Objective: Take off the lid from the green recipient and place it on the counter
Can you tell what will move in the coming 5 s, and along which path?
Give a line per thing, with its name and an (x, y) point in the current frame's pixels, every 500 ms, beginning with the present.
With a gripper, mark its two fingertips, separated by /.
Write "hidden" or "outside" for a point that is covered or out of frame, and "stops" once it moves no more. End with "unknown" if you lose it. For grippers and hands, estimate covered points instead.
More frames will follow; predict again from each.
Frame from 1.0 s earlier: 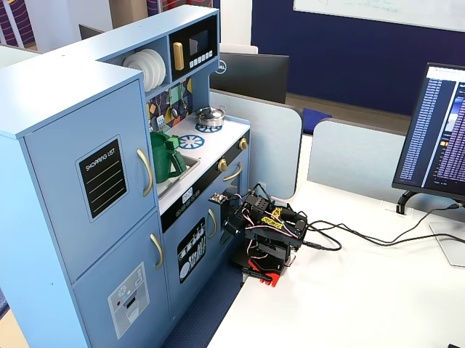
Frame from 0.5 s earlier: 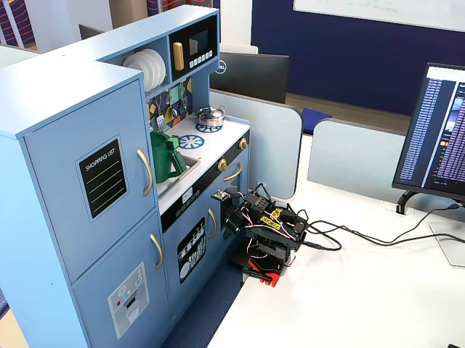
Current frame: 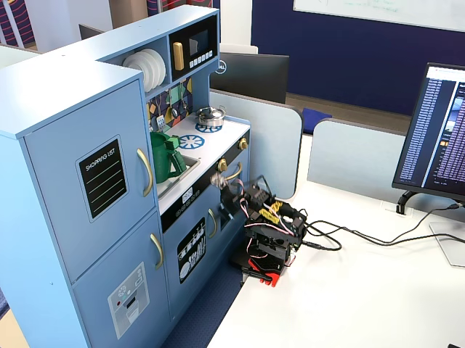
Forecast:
green lid: (158, 140) (158, 140) (158, 140) (158, 140) (158, 140) (158, 140) (164, 127) (192, 118) (198, 132) (199, 143) (199, 146)
black robot gripper: (220, 228)/(223, 223) (199, 199)/(206, 190) (177, 169)/(188, 157) (164, 150)/(177, 137) (165, 147)/(175, 139) (165, 145)/(172, 140) (172, 131)/(180, 126) (200, 123)/(209, 118) (204, 136)/(213, 133) (201, 144)/(215, 139) (201, 161)/(220, 155)

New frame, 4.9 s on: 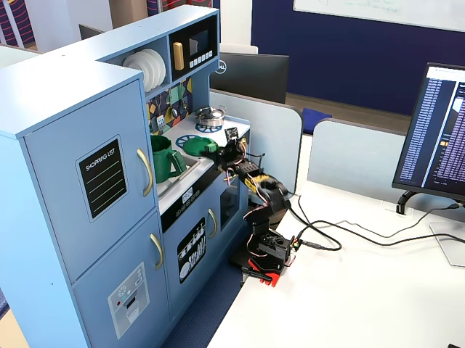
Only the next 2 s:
black robot gripper: (200, 152)/(220, 147) (205, 195)/(220, 186) (218, 234)/(222, 230) (222, 240)/(226, 236) (224, 243)/(227, 239)

